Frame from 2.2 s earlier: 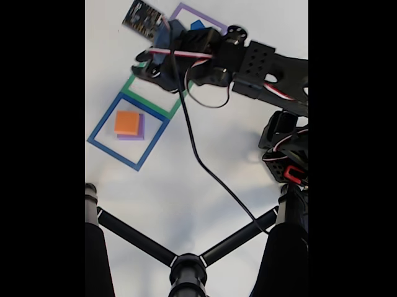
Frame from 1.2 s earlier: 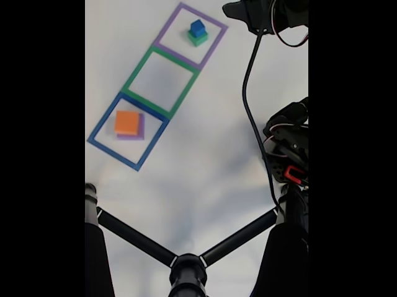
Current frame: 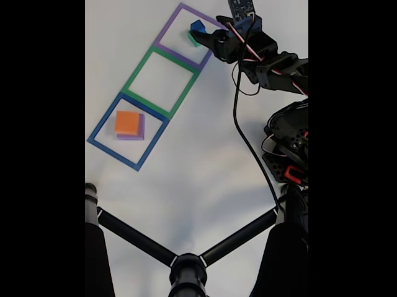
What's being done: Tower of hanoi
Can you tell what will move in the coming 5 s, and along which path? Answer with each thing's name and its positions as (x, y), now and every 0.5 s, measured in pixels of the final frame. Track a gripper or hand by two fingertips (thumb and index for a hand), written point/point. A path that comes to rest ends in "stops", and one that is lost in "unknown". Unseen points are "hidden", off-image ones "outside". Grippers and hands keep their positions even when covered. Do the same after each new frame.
small blue cube: (198, 28) (198, 28) (198, 28) (198, 28) (195, 26) (192, 24) (196, 37) (190, 56) (164, 66) (159, 73) (164, 82)
black robot gripper: (191, 32)/(216, 18) (185, 32)/(211, 18) (186, 32)/(207, 20) (189, 32)/(205, 23) (188, 28)/(200, 21) (185, 28)/(196, 19) (190, 43)/(197, 32) (186, 63)/(192, 51) (160, 72)/(168, 60) (155, 78)/(164, 66) (160, 87)/(169, 75)

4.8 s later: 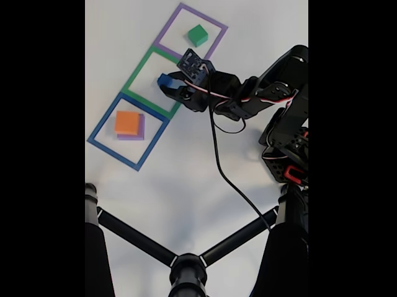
black robot gripper: (160, 87)/(169, 74) (161, 87)/(169, 75) (156, 94)/(169, 74) (182, 74)/(193, 57) (208, 55)/(218, 40) (234, 35)/(242, 23) (209, 48)/(234, 32) (196, 53)/(227, 36) (190, 53)/(221, 35) (184, 53)/(214, 34) (183, 50)/(210, 33)

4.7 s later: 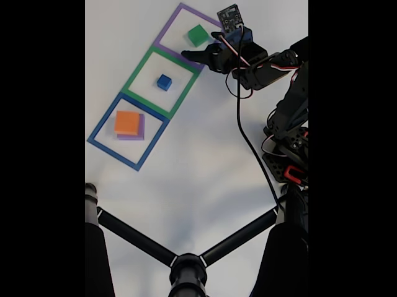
green cube: (198, 36) (198, 36) (198, 36) (198, 35) (195, 29) (198, 55) (188, 84) (148, 102) (132, 113) (122, 116) (123, 118)
black robot gripper: (182, 53)/(212, 34) (183, 48)/(209, 32) (185, 42)/(206, 30) (189, 39)/(205, 29) (186, 35)/(201, 23) (191, 65)/(203, 49) (184, 95)/(194, 74) (143, 114)/(150, 92) (127, 124)/(133, 103) (118, 126)/(123, 105) (118, 127)/(124, 107)

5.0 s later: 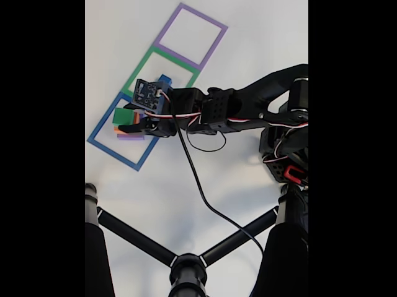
black robot gripper: (118, 127)/(124, 107) (127, 100)/(133, 83) (136, 73)/(142, 60) (147, 58)/(154, 46) (162, 61)/(172, 46) (158, 74)/(172, 54) (154, 87)/(172, 62) (153, 92)/(170, 67) (153, 90)/(166, 71) (153, 88)/(162, 74) (155, 85)/(163, 73)

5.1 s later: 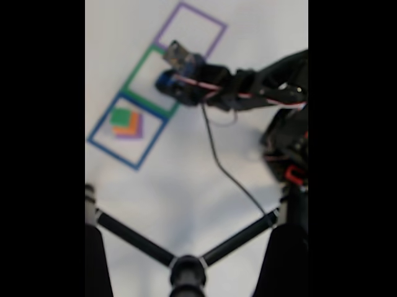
small blue cube: (166, 79) (161, 66) (151, 72) (128, 95) (121, 104) (121, 111) (116, 114) stops
black robot gripper: (156, 84)/(164, 72) (151, 73)/(158, 60) (140, 82)/(146, 66) (119, 103)/(123, 86) (112, 111)/(117, 95) (112, 119)/(115, 102) (107, 122)/(111, 101) (126, 103)/(131, 87) (146, 84)/(150, 72) (166, 72)/(170, 64) (189, 88)/(189, 81)

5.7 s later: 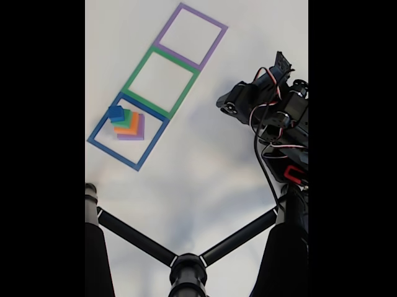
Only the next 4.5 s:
human hand: outside outside outside outside outside outside outside outside (169, 88)/(91, 58) (158, 132)/(81, 121)

